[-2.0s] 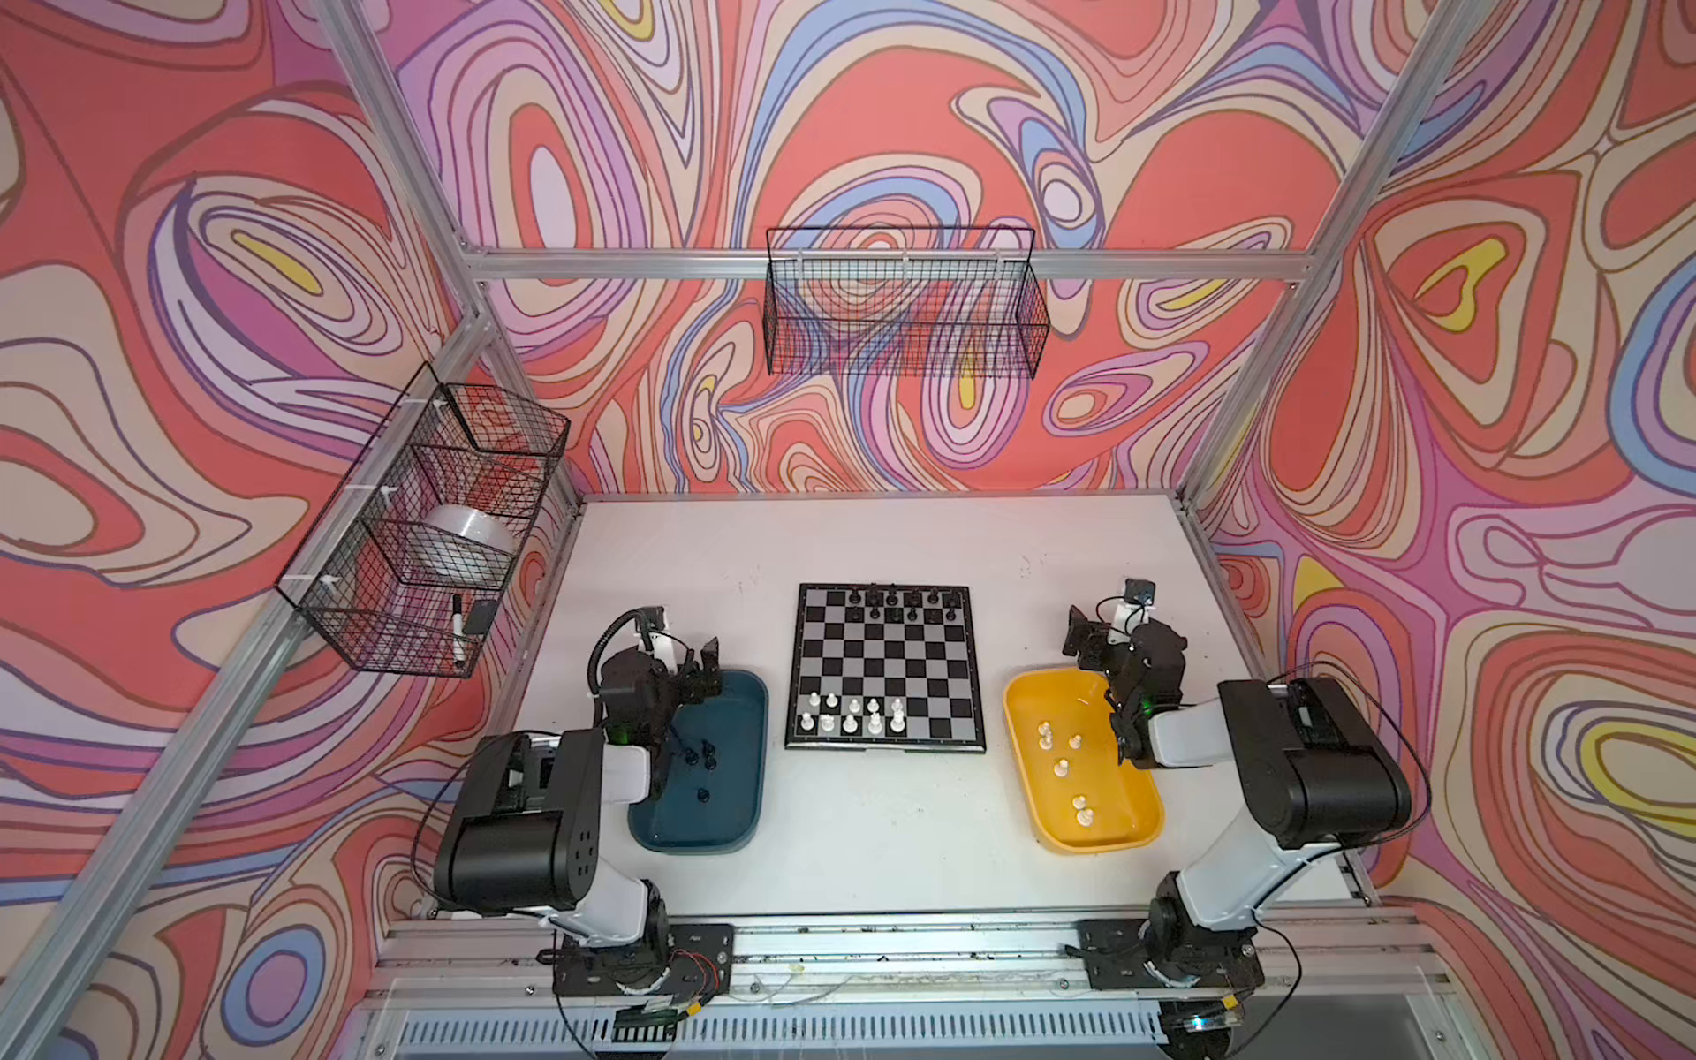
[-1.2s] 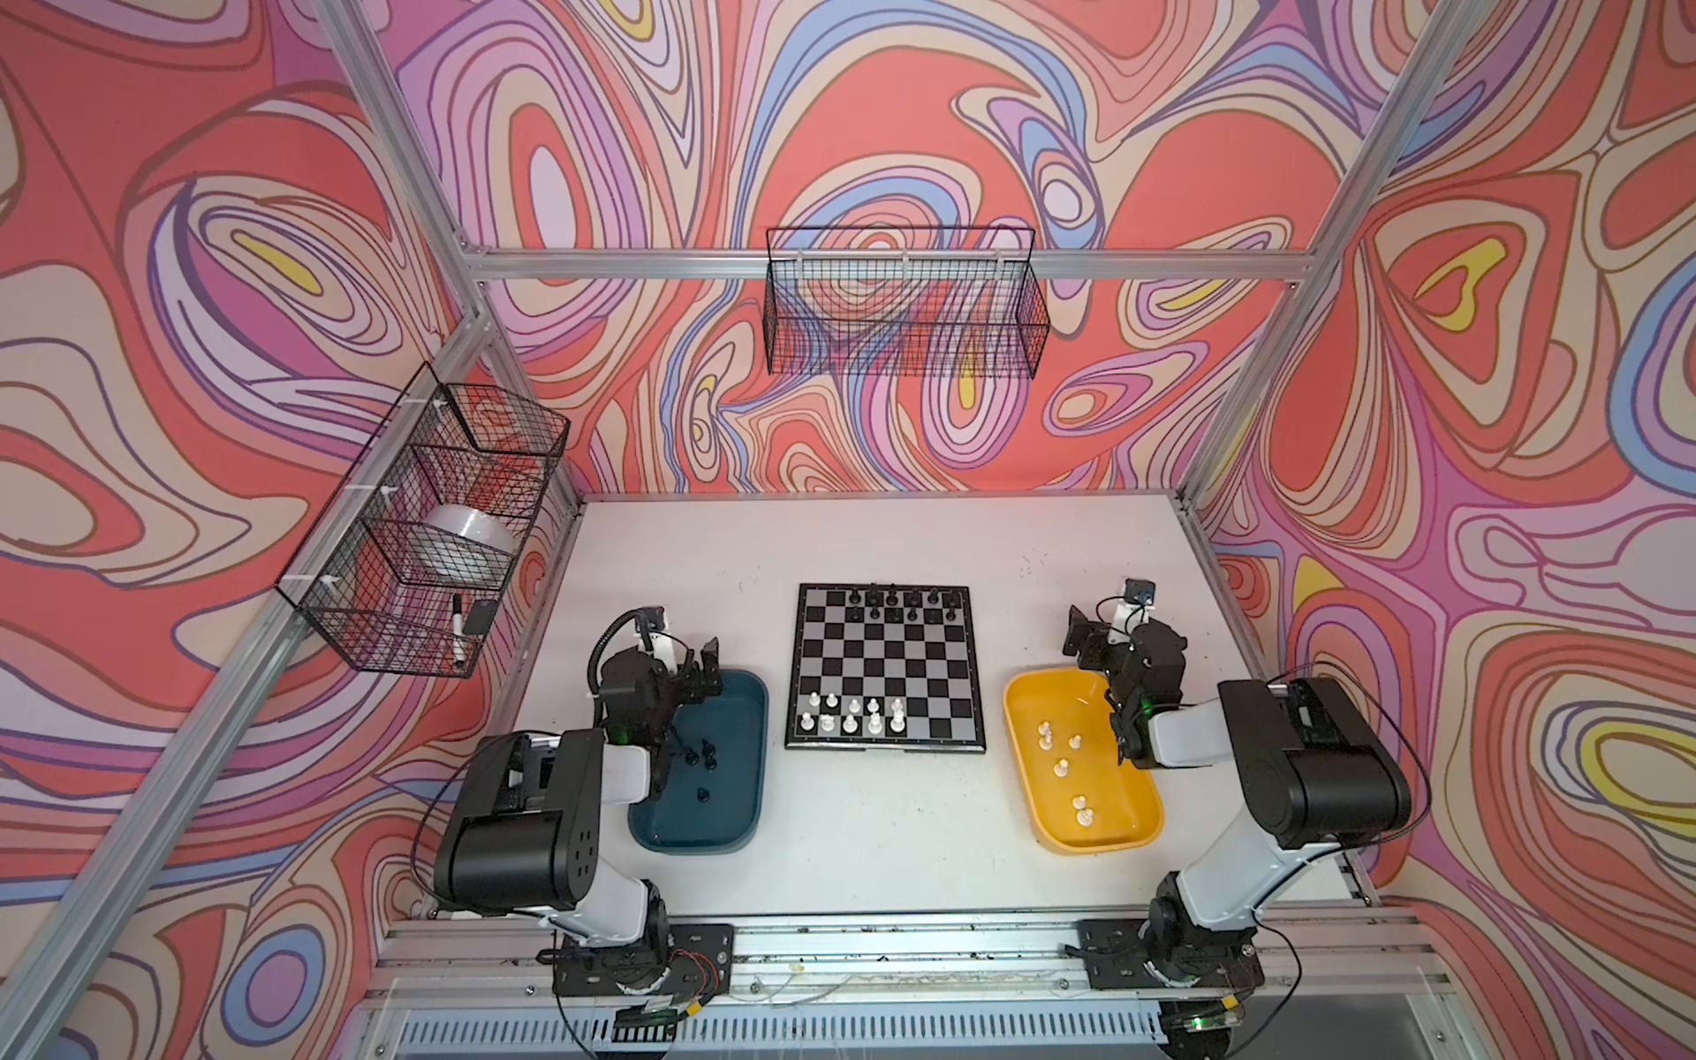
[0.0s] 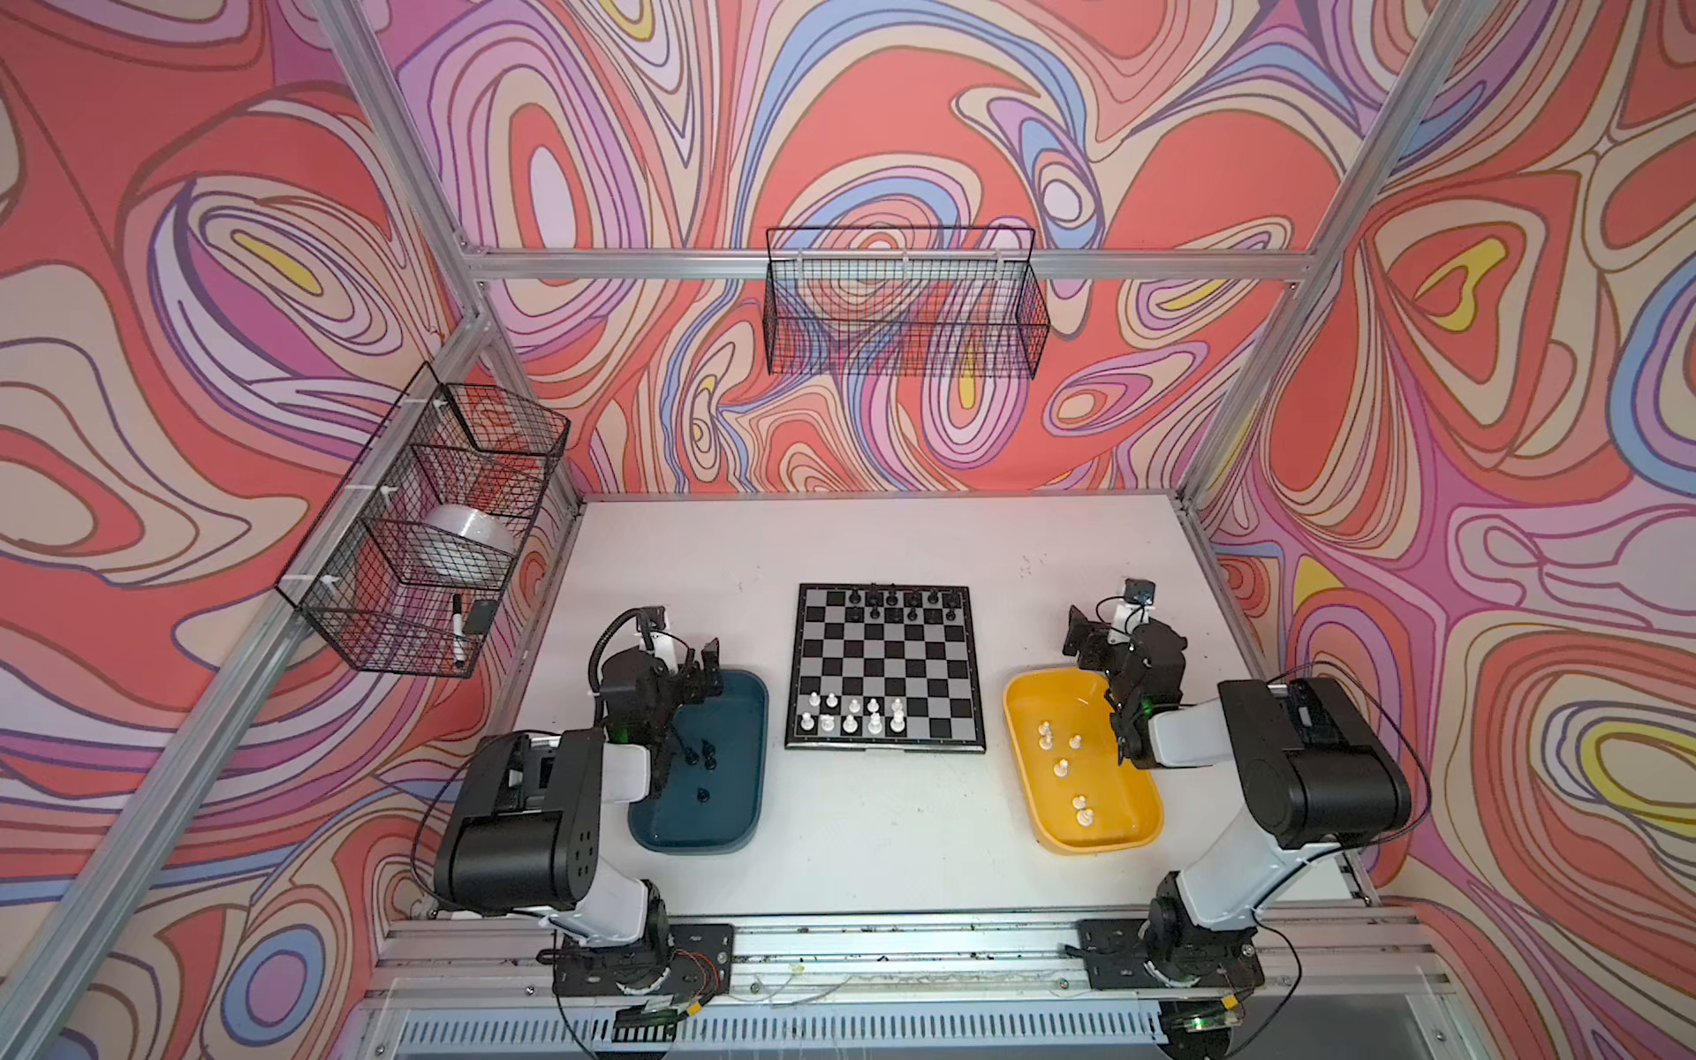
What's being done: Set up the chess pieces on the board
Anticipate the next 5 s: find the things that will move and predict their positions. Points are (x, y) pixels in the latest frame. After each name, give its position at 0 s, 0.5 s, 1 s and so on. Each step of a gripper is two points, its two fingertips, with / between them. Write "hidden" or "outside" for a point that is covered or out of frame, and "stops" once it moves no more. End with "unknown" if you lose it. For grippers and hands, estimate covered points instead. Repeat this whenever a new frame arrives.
robot's left gripper: (654, 644)/(716, 643) (656, 641)/(717, 641) (650, 628)/(714, 628) (653, 611)/(717, 622) (640, 558)/(708, 579) (657, 572)/(721, 600) (675, 573)/(736, 599) (688, 580)/(747, 604) (696, 585)/(753, 610) (734, 592)/(783, 624) (766, 613)/(805, 648)
robot's right gripper: (1071, 610)/(1132, 615) (1071, 612)/(1132, 618) (1089, 571)/(1153, 579) (1120, 576)/(1187, 597) (1126, 642)/(1176, 662) (1108, 680)/(1147, 698) (1059, 706)/(1095, 715) (1048, 723)/(1076, 731) (1039, 729)/(1065, 735) stops

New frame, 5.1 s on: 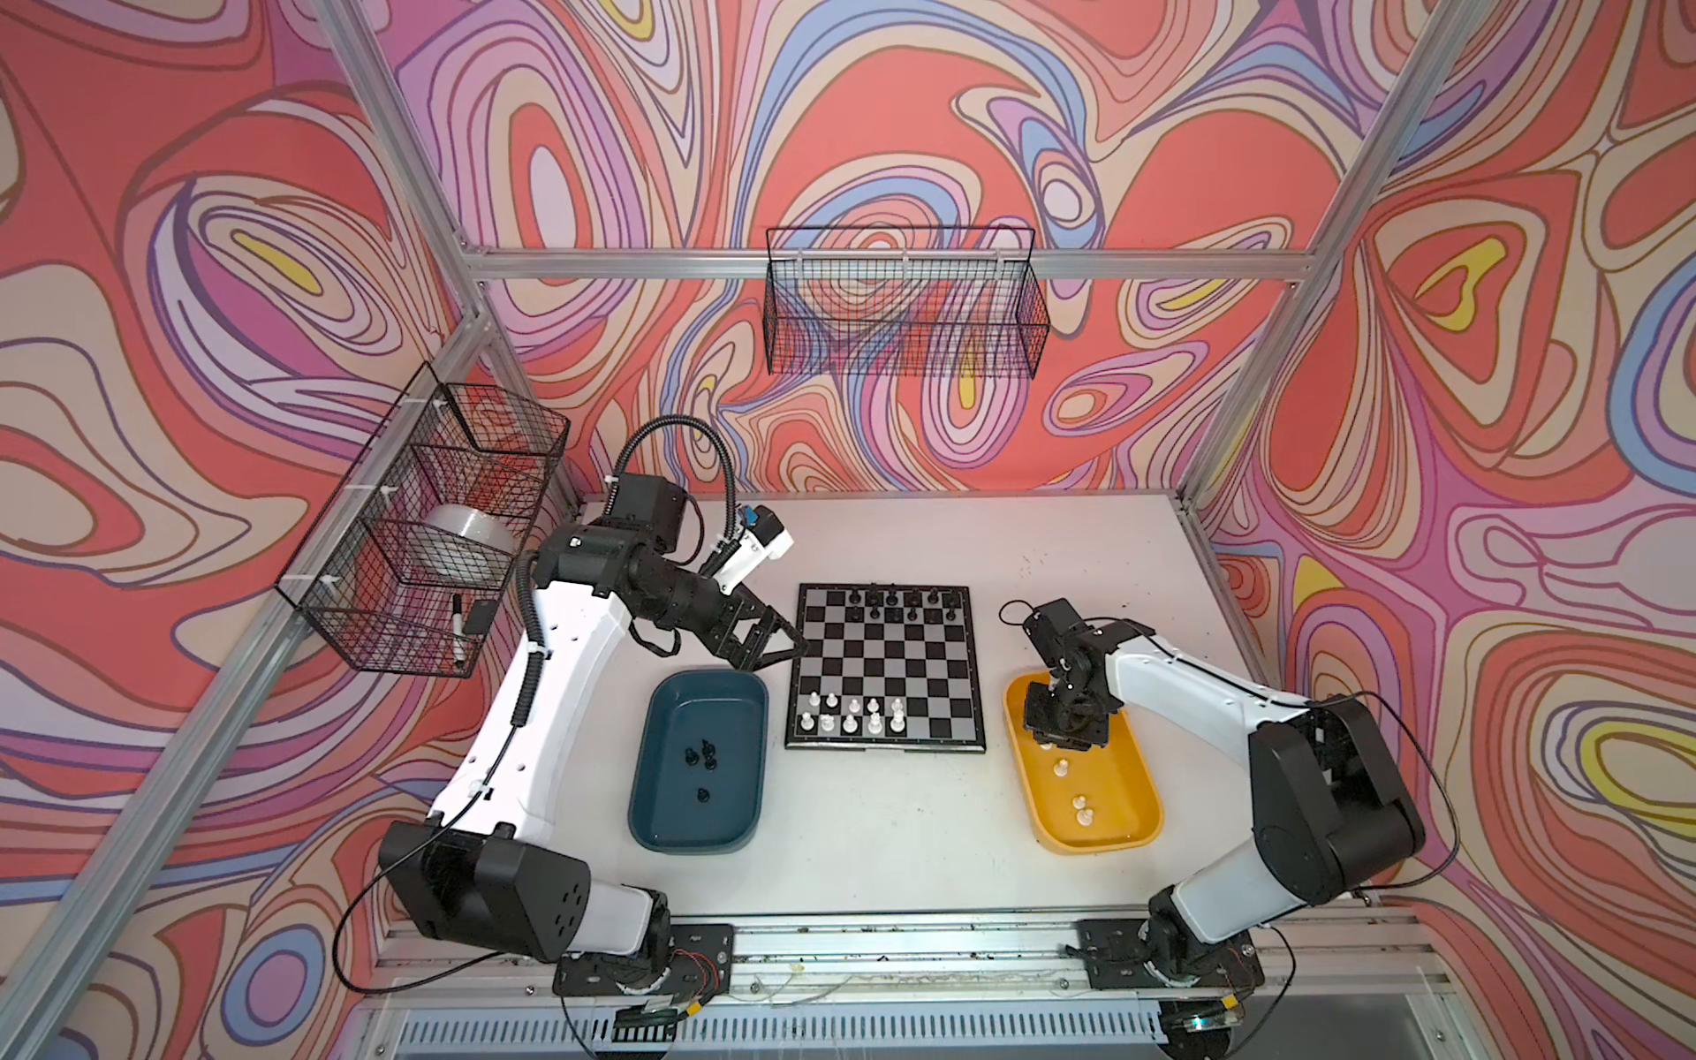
white chess piece: (1047, 742) (1047, 742) (1047, 742) hidden hidden hidden hidden hidden (946, 726) stops
robot's right gripper: (1039, 741)/(1055, 744) (1044, 743)/(1057, 746) (1045, 742)/(1055, 744) (1049, 744)/(1053, 744) (1052, 741)/(1056, 742) (1046, 711)/(1050, 712) (1006, 692)/(1009, 693) (963, 713)/(967, 713) (948, 723)/(951, 722) stops

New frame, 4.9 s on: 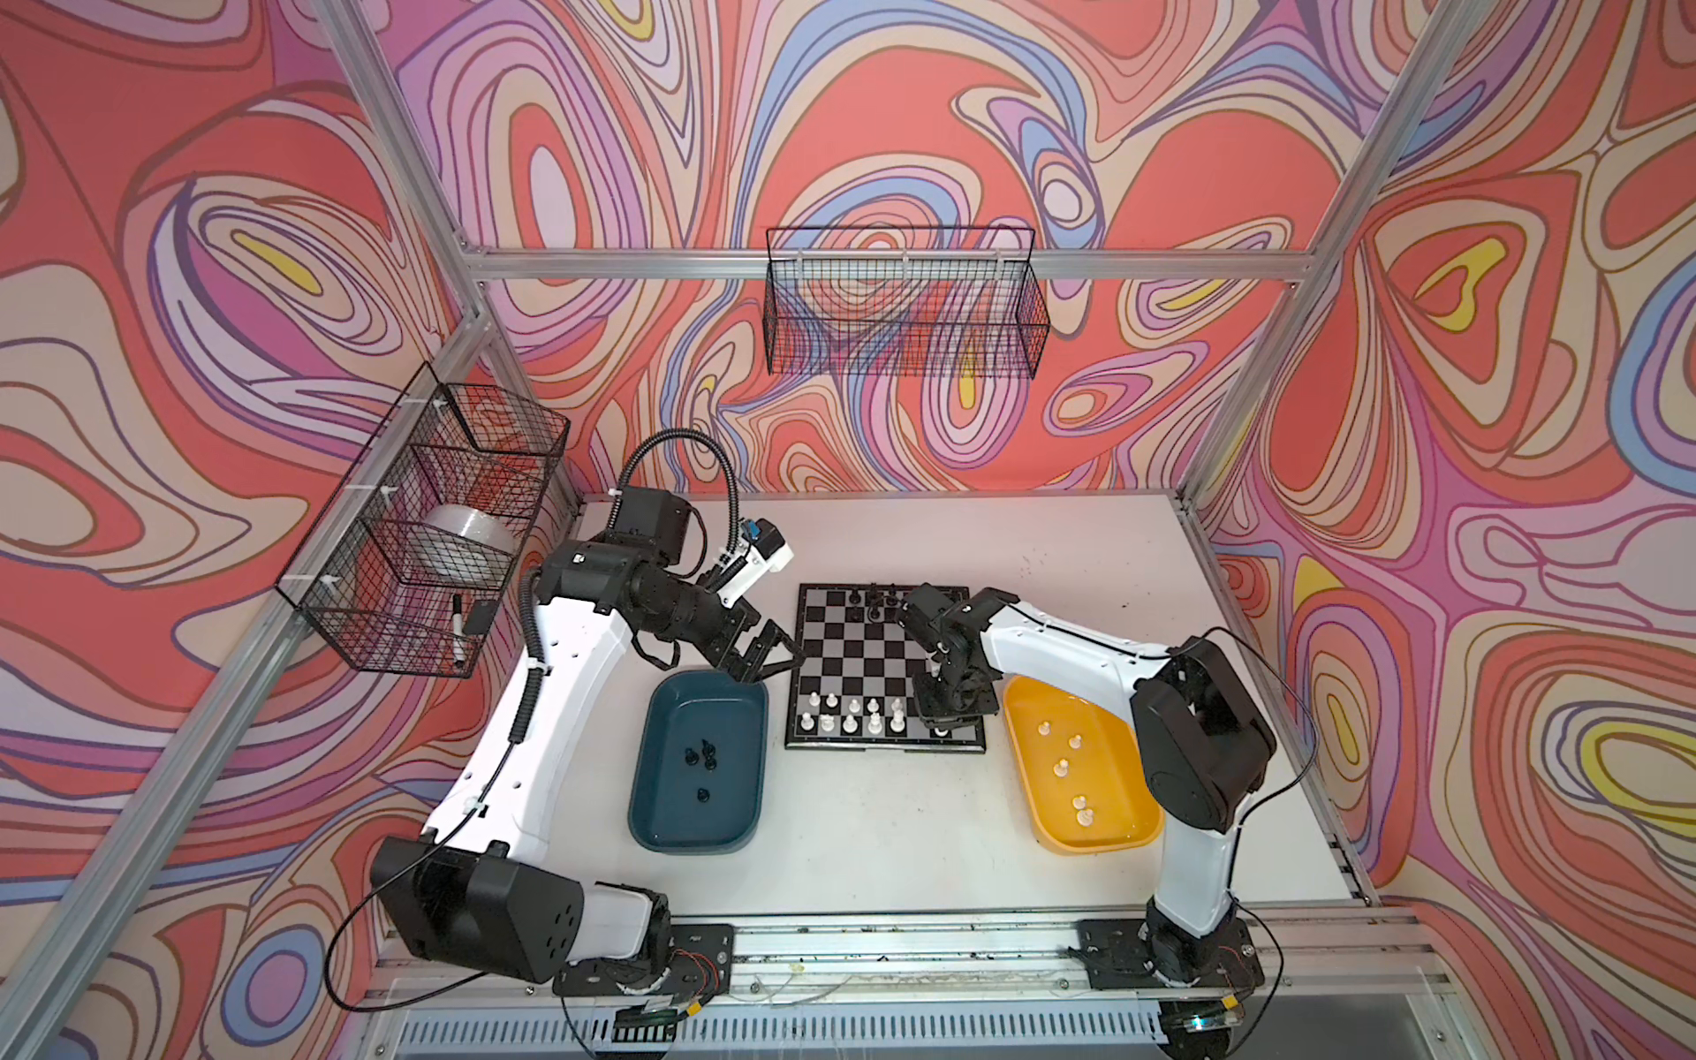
robot's right gripper: (940, 727)/(945, 727) (940, 723)/(945, 723) (936, 726)/(947, 725) (931, 718)/(950, 716) (928, 688)/(949, 686) (1024, 700)/(1046, 702) (1072, 760)/(1093, 766) (1062, 752)/(1083, 759) (1057, 761)/(1079, 768) stops

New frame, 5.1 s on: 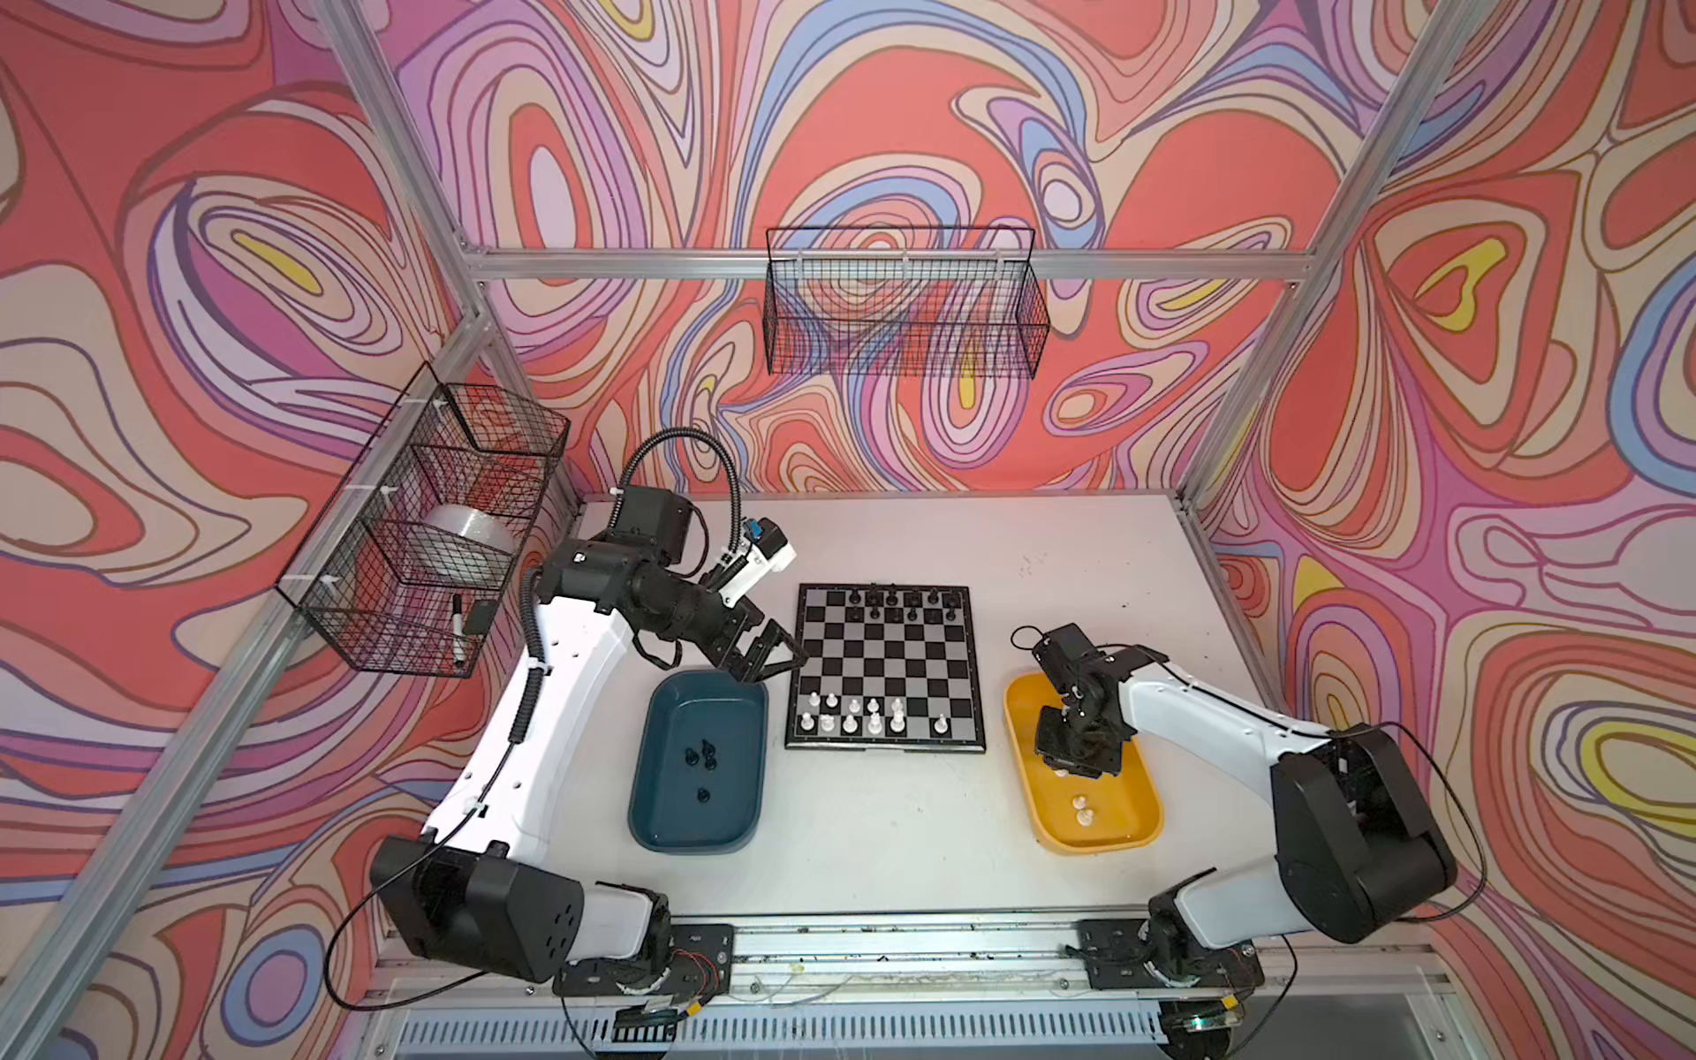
white chess piece: (1063, 768) hidden hidden hidden hidden hidden hidden (967, 724) stops
robot's right gripper: (1054, 766)/(1068, 770) (1058, 767)/(1066, 769) (1059, 754)/(1066, 756) (1050, 711)/(1058, 713) (1007, 683)/(1014, 685) (977, 694)/(984, 695) (967, 706)/(974, 707) (962, 721)/(969, 721) stops

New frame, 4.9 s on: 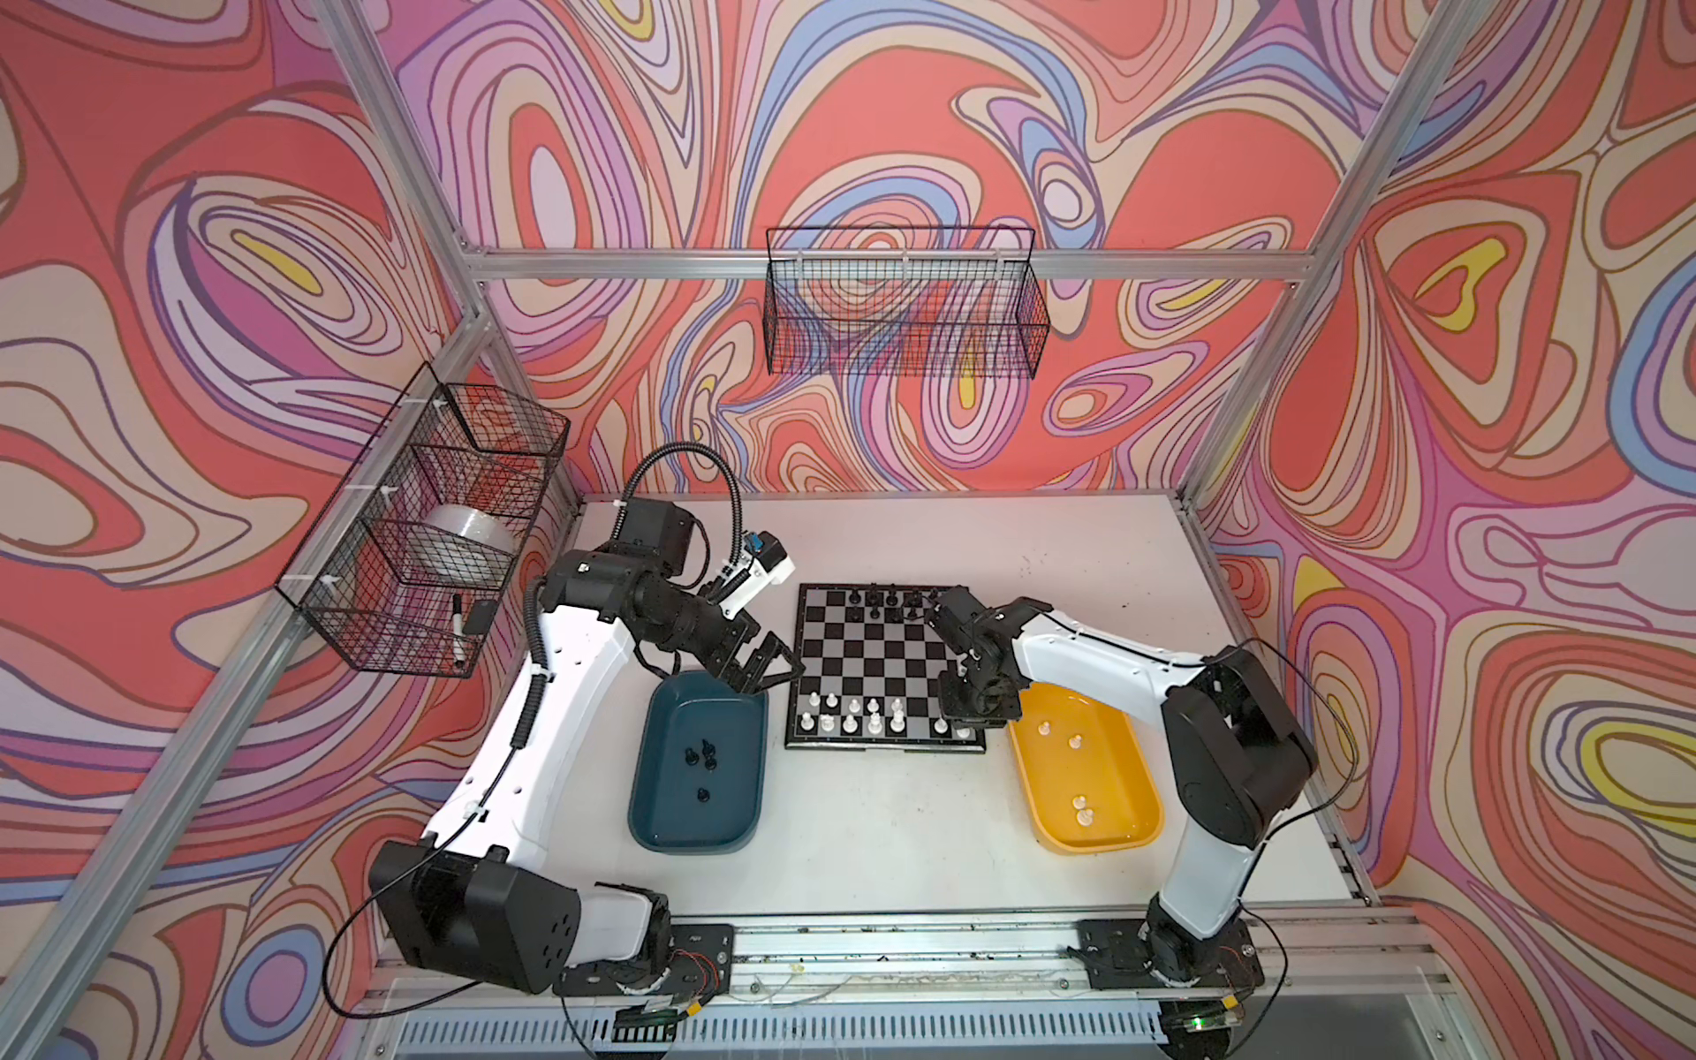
robot's left gripper: (760, 633)/(801, 671) (760, 633)/(800, 671) (759, 633)/(800, 671) (770, 629)/(808, 673) (793, 634)/(823, 684) (820, 649)/(845, 703) stops
robot's right gripper: (955, 725)/(971, 725) (955, 723)/(974, 723) (958, 709)/(979, 710) (1031, 748)/(1053, 752) (1078, 799)/(1103, 807) (1086, 815)/(1114, 827) (1080, 811)/(1105, 824) (1080, 811)/(1103, 821) stops

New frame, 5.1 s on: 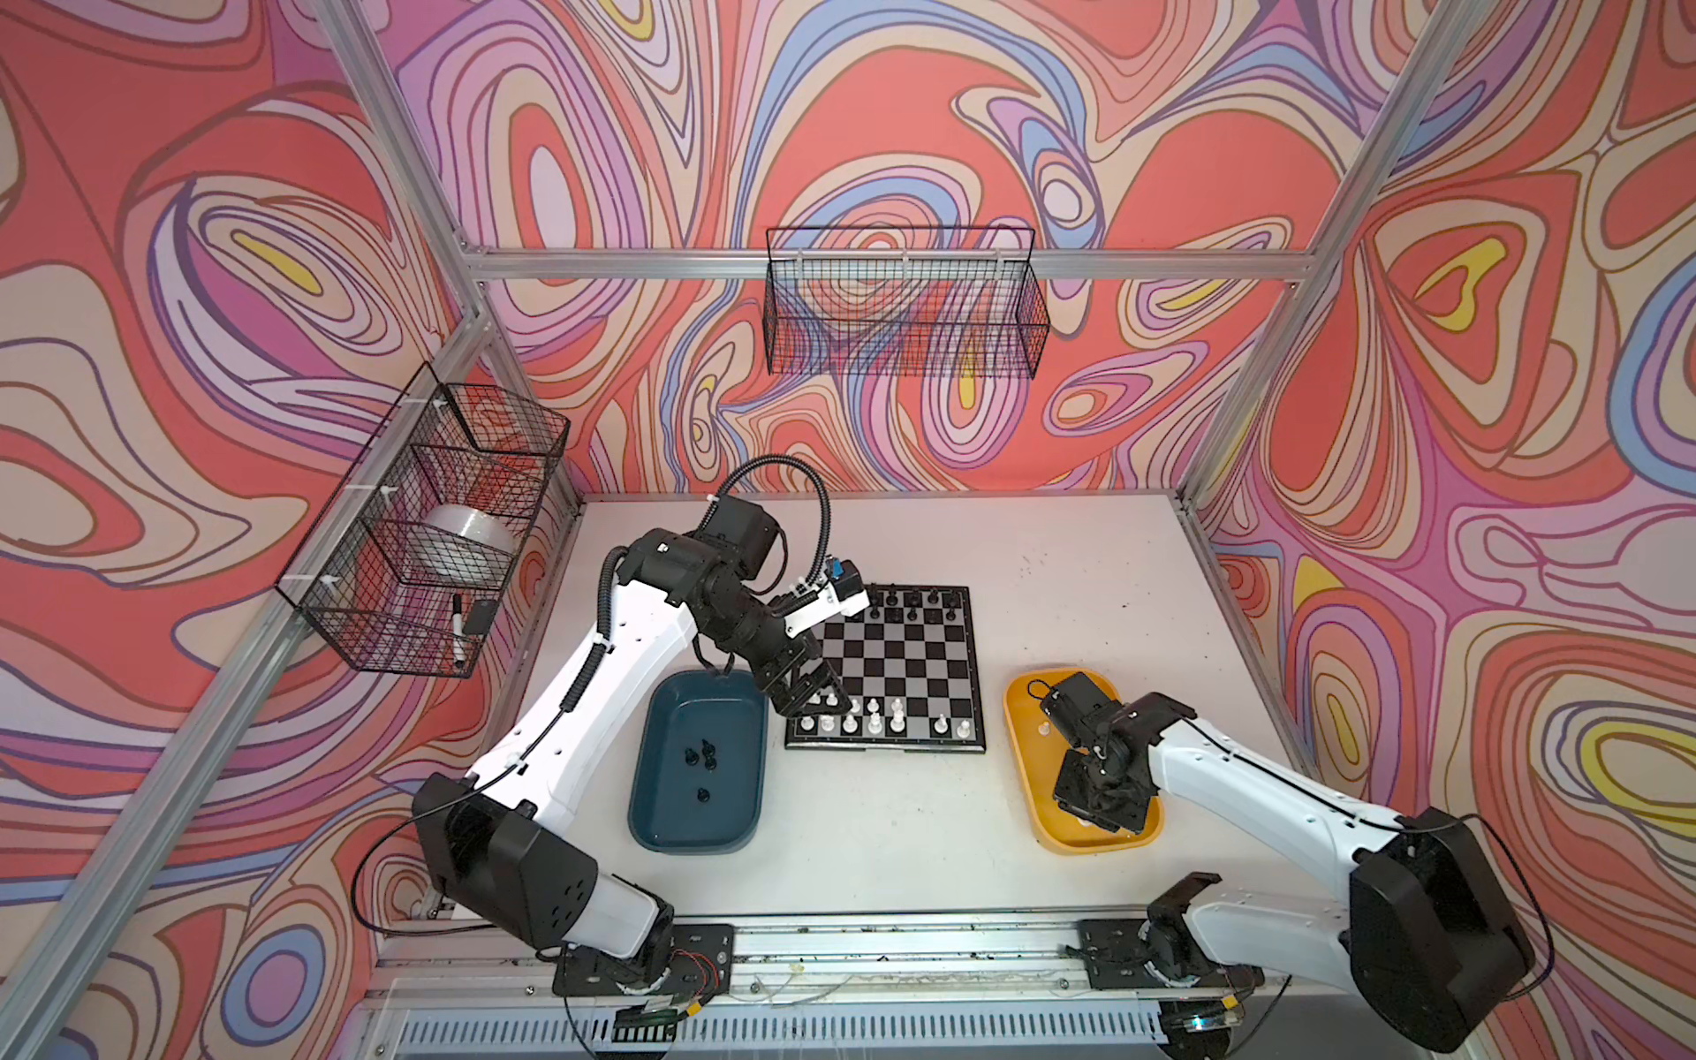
white chess piece: (1084, 816) (1084, 814) (1081, 803) (1076, 782) (1055, 753) hidden hidden (927, 711) (921, 716) stops
robot's left gripper: (820, 657)/(847, 708) (821, 656)/(848, 706) (817, 649)/(846, 698) (815, 653)/(845, 701) (804, 666)/(837, 713) (766, 657)/(806, 698) (755, 650)/(798, 689) stops
robot's right gripper: (1084, 814)/(1091, 817) (1085, 811)/(1091, 814) (1082, 796)/(1088, 799) (1075, 778)/(1082, 780) (1050, 742)/(1057, 744) (991, 706)/(997, 706) (942, 705)/(948, 705) (925, 705)/(931, 705) (921, 711)/(926, 711) stops

